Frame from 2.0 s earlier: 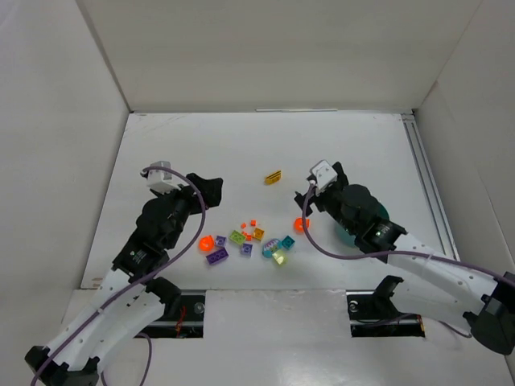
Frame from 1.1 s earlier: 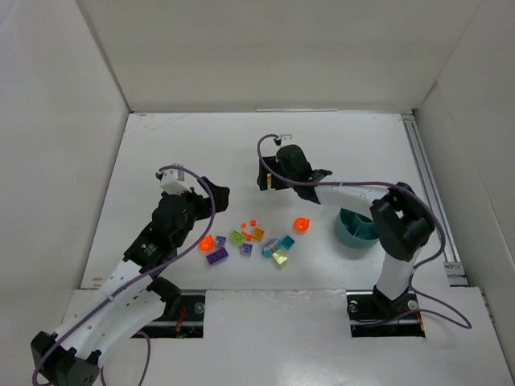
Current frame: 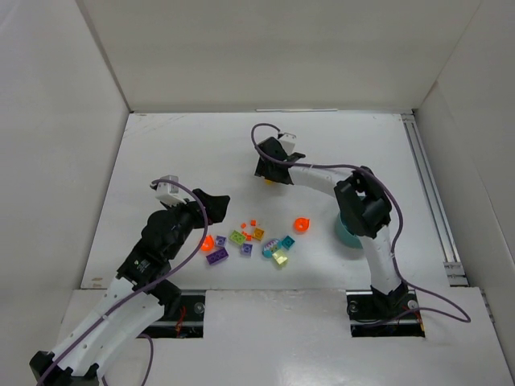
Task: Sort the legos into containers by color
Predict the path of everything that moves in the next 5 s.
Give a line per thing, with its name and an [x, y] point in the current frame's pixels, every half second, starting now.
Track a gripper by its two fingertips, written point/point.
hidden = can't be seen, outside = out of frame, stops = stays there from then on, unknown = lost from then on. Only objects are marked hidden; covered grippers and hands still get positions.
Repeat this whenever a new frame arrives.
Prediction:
yellow brick with black stripes: [273, 177] [273, 178] hidden [332, 191] hidden hidden [347, 225] stops
robot's left gripper: [204, 200]/[228, 196] [204, 200]/[228, 196] [204, 201]/[228, 196] [205, 200]/[229, 195] [207, 201]/[231, 196] [209, 205]/[234, 200] [229, 213]/[254, 212] [251, 222]/[268, 226] [253, 228]/[267, 232] [258, 231]/[265, 233] [274, 211]/[282, 213]
robot's right gripper: [263, 172]/[280, 177] [275, 172]/[281, 172] [299, 172]/[306, 169] [333, 194]/[341, 191] [340, 204]/[348, 201] [340, 209]/[355, 204] [334, 208]/[362, 197] [360, 189]/[392, 186] [378, 189]/[411, 191] [376, 190]/[409, 191] [387, 190]/[421, 194]

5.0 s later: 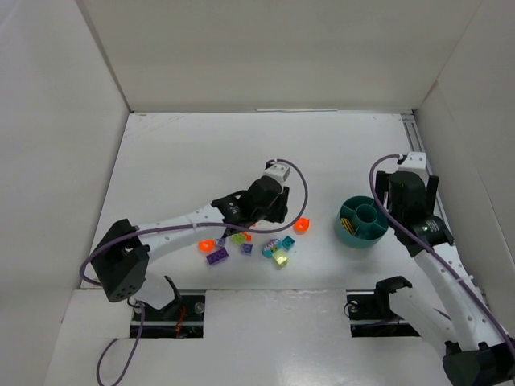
yellow square brick: hidden hidden [354, 215] hidden [348, 224] hidden [348, 224] hidden hidden hidden hidden
robot's left gripper: [279, 207]/[286, 210] [339, 198]/[346, 203] [350, 210]/[356, 215] [343, 209]/[359, 224] [289, 188]/[315, 201] [219, 213]/[247, 207] [218, 211]/[246, 205] [221, 213]/[248, 207] stops
robot's right gripper: [388, 191]/[422, 194] [390, 195]/[423, 199] [389, 197]/[422, 200] [389, 197]/[422, 199] [366, 193]/[397, 184] [297, 232]/[310, 207] [294, 241]/[311, 222] [306, 219]/[320, 211] [302, 219]/[312, 213] [300, 226]/[309, 221] [298, 222]/[302, 220]

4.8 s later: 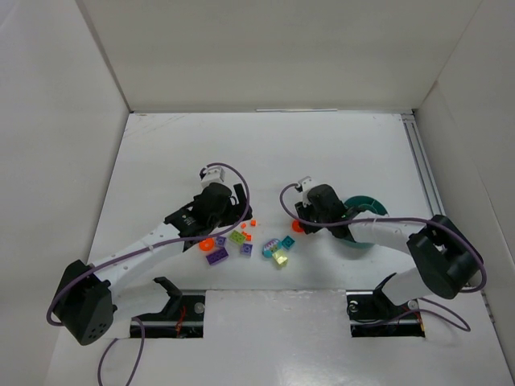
round orange piece: [299, 225] [299, 225] [319, 216] [350, 202] hidden hidden [354, 206] hidden hidden hidden hidden
robot's left gripper: [224, 214]/[251, 209] [225, 215]/[252, 209] [225, 214]/[252, 209] [227, 214]/[254, 210] [228, 214]/[255, 210] [229, 214]/[256, 210] [229, 213]/[256, 210] [228, 215]/[255, 212] [202, 234]/[227, 219] [193, 248]/[205, 232] [200, 252]/[207, 243]
robot's right gripper: [299, 224]/[305, 221] [298, 222]/[300, 220] [308, 206]/[310, 205] [365, 196]/[367, 196] [367, 192]/[369, 191] [363, 186]/[366, 185] [358, 195]/[363, 194] [356, 197]/[369, 192] [353, 195]/[373, 188] stops

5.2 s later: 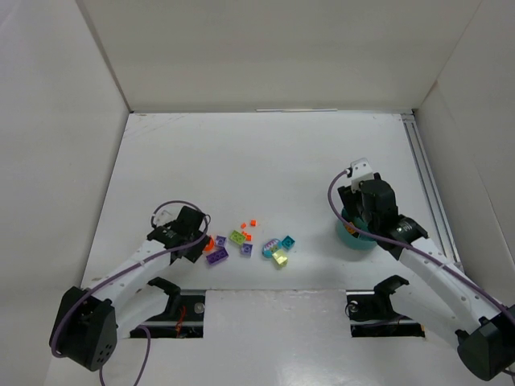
round orange piece: [206, 243] [205, 238] [223, 206] [312, 183] [357, 193] [362, 199] [360, 203] [359, 207] hidden hidden hidden
robot's left gripper: [201, 250]/[206, 243] [201, 242]/[202, 241] [209, 199]/[210, 199] [310, 180]/[311, 181] [357, 189]/[358, 190] [356, 193]/[357, 194] [356, 196]/[359, 198] [324, 186]/[349, 202] [237, 184]/[266, 181] [197, 216]/[221, 203] [197, 219]/[222, 206]
robot's right gripper: [349, 198]/[369, 190] [350, 198]/[370, 190] [354, 197]/[374, 190] [387, 190]/[422, 191] [405, 197]/[442, 204] [404, 198]/[441, 204] [403, 198]/[440, 204] [402, 198]/[439, 203] [330, 194]/[356, 179] [260, 219]/[272, 202] [251, 226]/[257, 211]

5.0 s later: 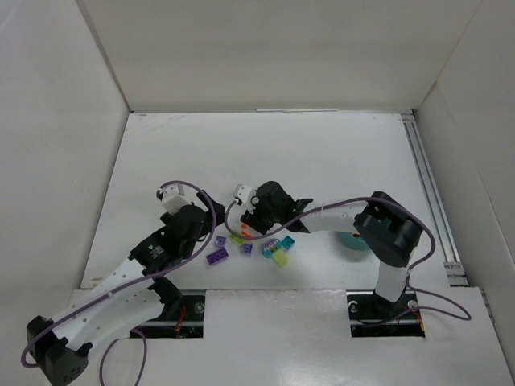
robot's left gripper: [197, 219]/[222, 206] [197, 220]/[222, 206] [202, 220]/[227, 207] [210, 217]/[237, 207] [218, 215]/[245, 207] [229, 215]/[255, 211] [239, 222]/[252, 221] [240, 226]/[246, 225] [246, 226]/[248, 226] [249, 222]/[251, 222] [277, 198]/[280, 198]
robot's right gripper: [251, 226]/[257, 211] [252, 220]/[254, 216] [266, 204]/[268, 200] [341, 191]/[346, 188] [356, 203]/[363, 201] [348, 205]/[372, 196] [352, 201]/[377, 191] [355, 200]/[380, 191] [356, 200]/[381, 190] [358, 198]/[385, 188] [369, 197]/[401, 191]

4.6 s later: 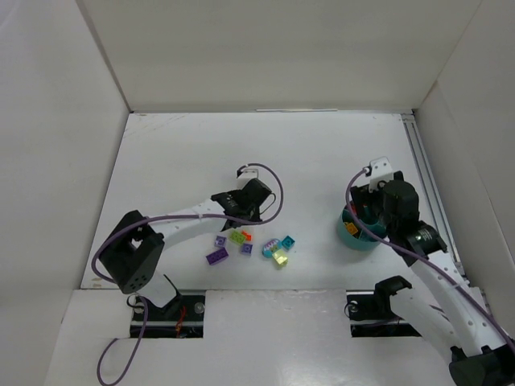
tiny orange brick: hidden hidden [344, 185] [359, 200] [358, 210] hidden hidden [358, 209] [358, 209] hidden hidden
robot's left gripper: [252, 217]/[254, 217] [296, 187]/[298, 188] [346, 187]/[348, 188] [356, 198]/[358, 200] [351, 200]/[361, 207] [289, 182]/[315, 193] [197, 208]/[223, 196] [194, 215]/[217, 199] stops
robot's right gripper: [359, 197]/[387, 188] [378, 196]/[412, 194] [419, 197]/[456, 209] [414, 196]/[451, 206] [414, 197]/[452, 206] [392, 190]/[430, 188] [287, 218]/[300, 192] [262, 233]/[269, 207] [254, 242]/[259, 216] [251, 247]/[255, 223] [248, 241]/[250, 229]

